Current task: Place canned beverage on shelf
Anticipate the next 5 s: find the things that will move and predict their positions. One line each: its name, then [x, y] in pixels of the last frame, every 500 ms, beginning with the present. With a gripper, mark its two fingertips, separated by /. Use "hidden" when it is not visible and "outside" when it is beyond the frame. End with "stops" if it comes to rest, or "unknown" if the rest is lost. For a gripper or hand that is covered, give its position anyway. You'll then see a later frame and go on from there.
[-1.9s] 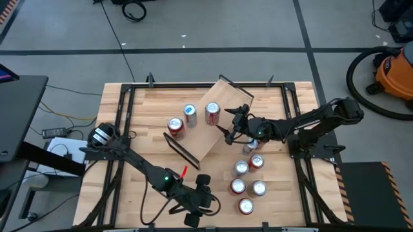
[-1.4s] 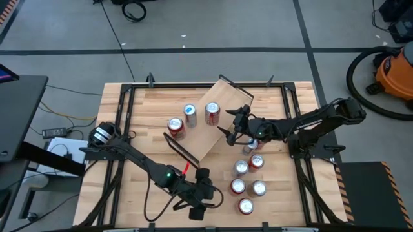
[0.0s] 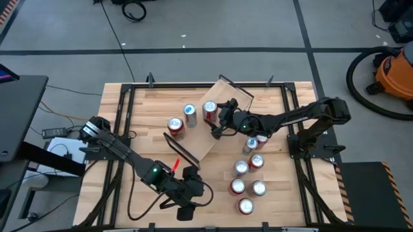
robot's left gripper: [203, 191]/[202, 205] [203, 191]/[202, 206] [204, 190]/[203, 205] [203, 190]/[202, 205] [203, 190]/[201, 205] [200, 190]/[199, 205] [201, 188]/[200, 203] [203, 183]/[201, 199] [213, 175]/[212, 190] [216, 176]/[213, 190] [222, 190]/[216, 203]
robot's right gripper: [204, 120]/[213, 104] [209, 120]/[216, 104] [213, 123]/[221, 108] [207, 117]/[217, 104] [211, 117]/[221, 104] [212, 115]/[223, 102] [210, 110]/[222, 98] [213, 120]/[221, 106] [230, 151]/[235, 134] [239, 156]/[245, 139] [248, 148]/[254, 132]

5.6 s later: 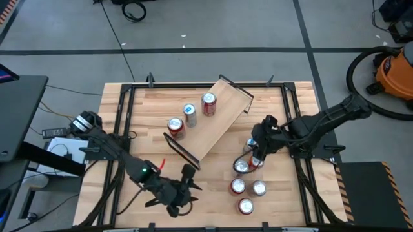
slim silver can: [250, 146] hidden hidden hidden hidden hidden hidden hidden [236, 144] hidden hidden
robot's left gripper: [202, 189]/[198, 198] [198, 174]/[194, 183] [195, 171]/[192, 181] [196, 167]/[193, 176] [195, 165]/[192, 175] [195, 165]/[192, 175] [195, 165]/[192, 175] [197, 162]/[195, 172] [198, 159]/[197, 169] [189, 156]/[188, 166] [186, 155]/[185, 165]
robot's right gripper: [248, 145]/[254, 129] [247, 150]/[248, 134] [250, 153]/[250, 137] [249, 151]/[249, 139] [247, 151]/[247, 140] [248, 155]/[247, 140] [253, 154]/[251, 141] [249, 151]/[247, 140] [241, 149]/[239, 136] [222, 150]/[218, 137] [214, 136]/[210, 124]

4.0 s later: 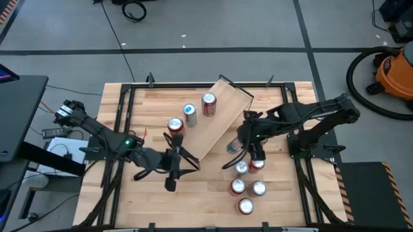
slim silver can: [236, 144] hidden hidden hidden hidden hidden hidden [210, 131] stops
robot's left gripper: [198, 159]/[197, 169] [189, 156]/[188, 166] [186, 155]/[185, 165] stops
robot's right gripper: [241, 149]/[239, 136] [222, 150]/[218, 137] [214, 136]/[210, 124] [213, 136]/[209, 122] [212, 137]/[209, 123] [211, 136]/[208, 121] [213, 137]/[210, 120] [220, 134]/[218, 116] [237, 143]/[237, 125] [254, 143]/[258, 128] [255, 141]/[260, 127]

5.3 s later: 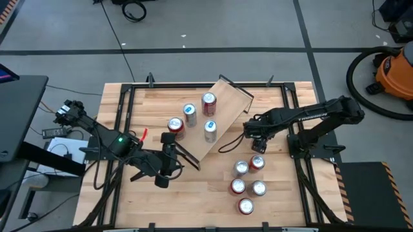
robot's right gripper: [258, 143]/[264, 130] [257, 145]/[263, 133] [256, 140]/[262, 129] [248, 131]/[253, 118] [229, 127]/[233, 112] [226, 120]/[231, 106] [224, 122]/[228, 108] [223, 121]/[228, 106] [224, 123]/[229, 108] [228, 125]/[234, 109] [232, 127]/[237, 111]

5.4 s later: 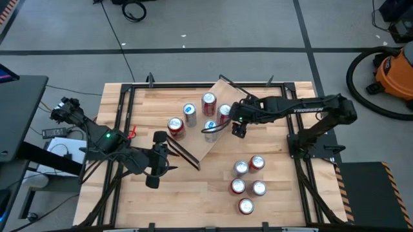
orange-red soda can: [256, 164] [256, 164] [256, 164] hidden hidden hidden hidden hidden hidden hidden [237, 93]
robot's left gripper: [180, 156]/[178, 167] [180, 156]/[178, 167] [180, 156]/[178, 167] [179, 156]/[178, 167] [179, 156]/[178, 167] [179, 156]/[178, 167] [179, 156]/[178, 167] [179, 156]/[178, 167] [179, 156]/[178, 167] [180, 156]/[178, 166] [179, 141]/[178, 152]
robot's right gripper: [233, 124]/[239, 110] [229, 126]/[235, 113] [245, 149]/[249, 135] [252, 164]/[256, 147] [254, 169]/[258, 152] [258, 171]/[262, 155] [258, 164]/[262, 150] [259, 156]/[262, 143] [262, 142]/[264, 128] [255, 125]/[260, 111] [242, 98]/[247, 85]

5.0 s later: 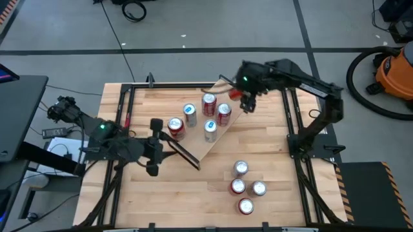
orange-red soda can: [237, 93] [234, 93] [230, 92] [229, 92] [228, 92] [228, 92] [228, 92] [228, 91] [225, 92] [221, 93] [219, 93]
robot's right gripper: [242, 98]/[247, 85] [232, 95]/[236, 82] [232, 98]/[236, 86] [231, 98]/[234, 85] [230, 98]/[233, 83] [236, 95]/[241, 80] [239, 93]/[245, 79] [237, 89]/[246, 77] [230, 90]/[239, 80] [227, 93]/[234, 81] [228, 88]/[236, 76]

